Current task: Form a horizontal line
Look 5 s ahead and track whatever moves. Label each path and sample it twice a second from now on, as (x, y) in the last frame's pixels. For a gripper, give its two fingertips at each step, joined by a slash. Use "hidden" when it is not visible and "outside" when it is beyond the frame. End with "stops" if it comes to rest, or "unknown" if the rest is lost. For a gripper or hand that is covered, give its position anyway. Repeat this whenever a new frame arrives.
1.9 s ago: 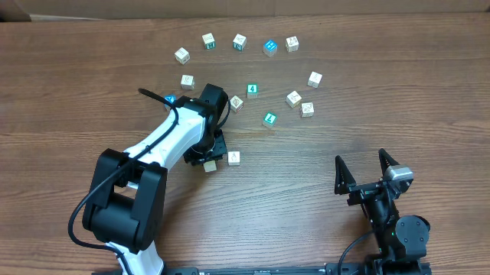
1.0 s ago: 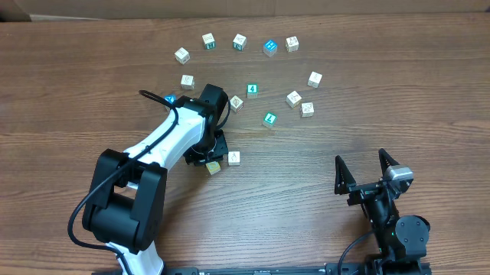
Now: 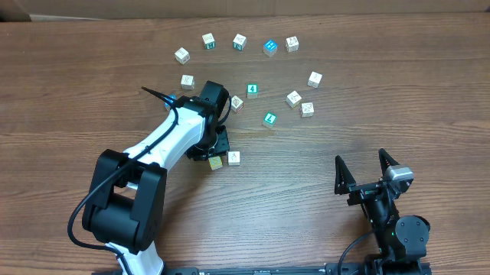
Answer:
yellow-topped wooden block: (215, 162) (215, 162) (215, 162) (216, 162) (217, 162) (217, 162) (224, 179) (224, 179) (224, 179) hidden hidden
robot's left gripper: (207, 155)/(219, 153) (208, 154)/(218, 152) (209, 153)/(218, 151) (206, 156)/(221, 153) (211, 156)/(220, 154) (212, 154)/(221, 152) (211, 155)/(222, 152) (205, 166)/(218, 164) (215, 165)/(216, 165) (223, 193)/(223, 193) (225, 188)/(225, 188)

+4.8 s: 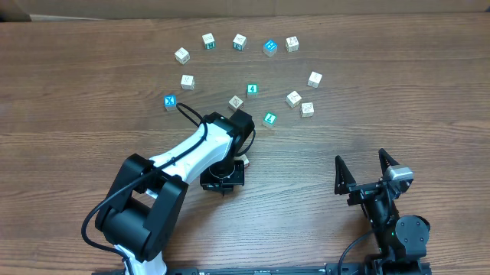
robot's left gripper: (224, 193)/(225, 193) (222, 185)/(222, 185) (223, 181)/(223, 181) (223, 179)/(223, 179) (221, 180)/(221, 180) (234, 163)/(234, 163) (266, 152)/(266, 152) (270, 148)/(270, 148) (274, 146)/(274, 146) (267, 151)/(267, 151) (259, 154)/(259, 154)

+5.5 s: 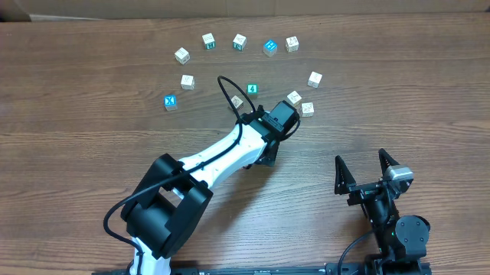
robot's left gripper: (252, 152)/(252, 152) (249, 158)/(250, 158) (248, 159)/(248, 159) (251, 161)/(251, 161) (256, 163)/(256, 163) (251, 163)/(251, 163) (244, 160)/(244, 160) (243, 161)/(243, 161) (246, 158)/(246, 158) (243, 155)/(243, 155) (241, 154)/(242, 155)

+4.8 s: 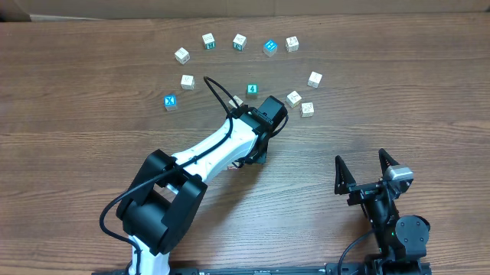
robot's left gripper: (242, 155)/(242, 155) (242, 153)/(243, 153) (237, 123)/(237, 123) (169, 122)/(169, 122) (186, 155)/(186, 155) (202, 159)/(202, 159) (210, 162)/(210, 162) stops

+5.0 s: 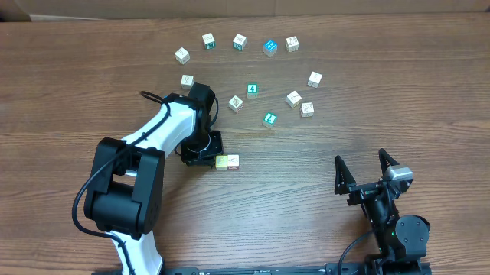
robot's left gripper: (212, 164)/(212, 164) (179, 130)/(179, 130) (140, 122)/(162, 108) (136, 124)/(165, 106) stops
robot's right gripper: (340, 157)/(378, 150) (340, 157)/(378, 150) (340, 157)/(378, 150) (340, 157)/(378, 150) (340, 157)/(378, 150) (345, 154)/(385, 150) (348, 151)/(389, 144) (357, 148)/(404, 136) (341, 121)/(382, 104) (317, 91)/(349, 87) (305, 84)/(334, 86)

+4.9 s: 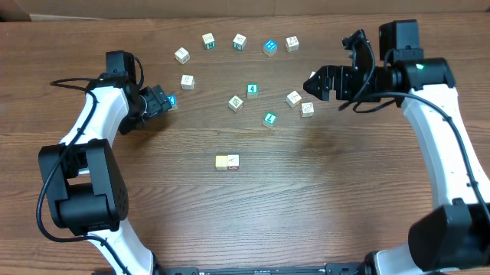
robot's right gripper: (307, 86)/(336, 87) (304, 89)/(332, 93) (306, 89)/(331, 93) (307, 88)/(329, 92) (308, 88)/(329, 91) (308, 88)/(329, 91) (298, 91)/(320, 92) (297, 93)/(318, 94) (295, 95)/(317, 96) (293, 91)/(323, 92) (296, 96)/(319, 95)

